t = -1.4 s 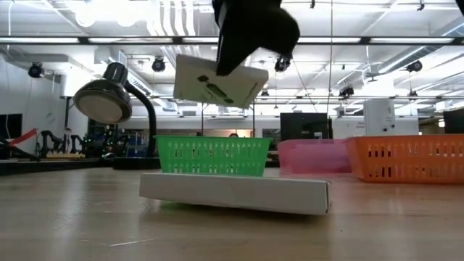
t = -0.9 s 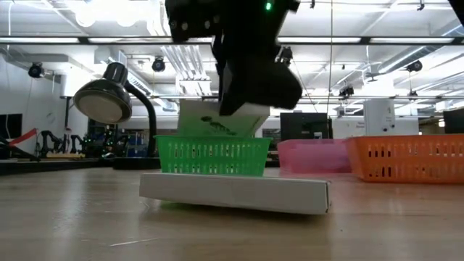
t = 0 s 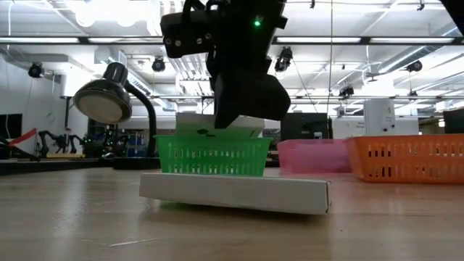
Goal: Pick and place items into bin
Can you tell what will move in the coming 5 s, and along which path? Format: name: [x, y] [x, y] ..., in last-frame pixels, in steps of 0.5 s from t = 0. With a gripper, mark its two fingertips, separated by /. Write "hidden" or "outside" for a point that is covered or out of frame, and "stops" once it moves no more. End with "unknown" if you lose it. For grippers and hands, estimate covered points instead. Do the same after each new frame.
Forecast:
white printed cardboard box: [219, 136] [217, 148] [214, 160] [213, 167] stops
flat white cardboard box: [235, 192] [235, 192] [235, 192] [235, 192] [235, 192] [233, 192] [230, 191] [229, 191] [227, 191] [225, 191] [223, 190]
robot's left gripper: outside outside outside outside outside outside [81, 18]/[29, 19] [143, 62]/[110, 96] [169, 103]/[134, 145] [185, 130]/[151, 169] [197, 149]/[166, 191]
robot's right gripper: [220, 124]/[220, 120] [221, 127]/[219, 117] [234, 59]/[234, 55] [350, 48]/[350, 48] [370, 197]/[369, 197] [322, 238]/[322, 238] [310, 221]/[310, 221] [302, 215]/[301, 215] [297, 211]/[296, 211] [292, 206]/[292, 206] [271, 195]/[271, 195]

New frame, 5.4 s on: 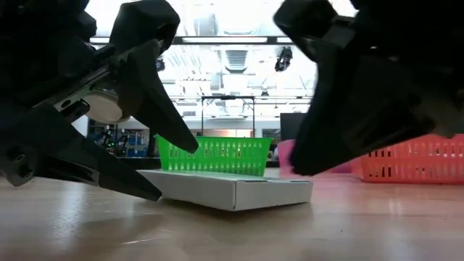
flat white cardboard box: [223, 190] [223, 190] [220, 191] [215, 192] [201, 189] [190, 178] [201, 162] [204, 151] [206, 146] [214, 93] [230, 54]
robot's left gripper: [191, 153]/[160, 193] [188, 157]/[157, 197] [188, 158]/[156, 198] [181, 162]/[147, 203] [170, 182]/[132, 223] [187, 167]/[155, 207] [186, 164]/[175, 178] [188, 143]/[179, 154] [190, 138]/[181, 149] [198, 104]/[193, 114] [234, 35]/[234, 40]
robot's right gripper: [291, 169]/[291, 169] [287, 170]/[287, 170] [281, 201]/[281, 200] [270, 203]/[270, 203] [262, 204]/[262, 204] [255, 203]/[255, 202] [255, 202]/[255, 202] [257, 191]/[257, 190] [290, 130]/[287, 129] [334, 61]/[331, 61] [346, 66]/[343, 66]

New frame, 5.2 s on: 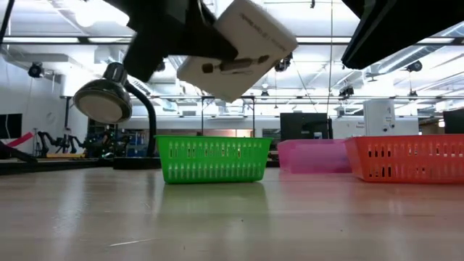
flat white cardboard box: [236, 50] [227, 75] [217, 100] [209, 121] [210, 128] [210, 139] [210, 154] stops
robot's left gripper: [233, 44]/[235, 48] [218, 88]/[220, 92] [213, 111]/[214, 114] [212, 111]/[214, 115] [212, 108]/[215, 120] [216, 97]/[218, 111] [214, 64]/[215, 72] [185, 18]/[183, 17] outside outside [146, 30]/[146, 30]
robot's right gripper: [347, 69]/[344, 69] [347, 70]/[345, 69] [348, 73]/[345, 73] [349, 74]/[346, 73] [349, 74]/[346, 73] [349, 74]/[346, 73] [349, 74]/[346, 74] [350, 78]/[347, 77] [365, 115]/[362, 114] [332, 98]/[332, 96] [331, 99]/[331, 97]

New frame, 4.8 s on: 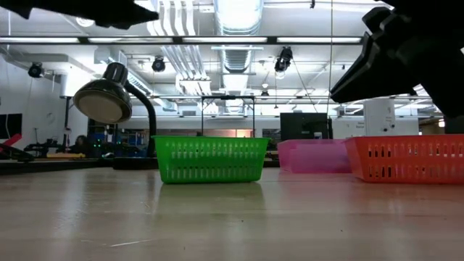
robot's left gripper: [159, 16]/[159, 16] [129, 48]/[128, 48] [113, 56]/[113, 56] [113, 61]/[113, 61] [113, 65]/[113, 65] [113, 70]/[113, 70] [110, 83]/[110, 83] [111, 71]/[111, 71] stops
robot's right gripper: [331, 99]/[331, 97] [331, 99]/[330, 97] [336, 100]/[336, 98] [300, 52]/[300, 52] [293, 47]/[293, 47] [352, 62]/[352, 62] [370, 65]/[370, 65] stops

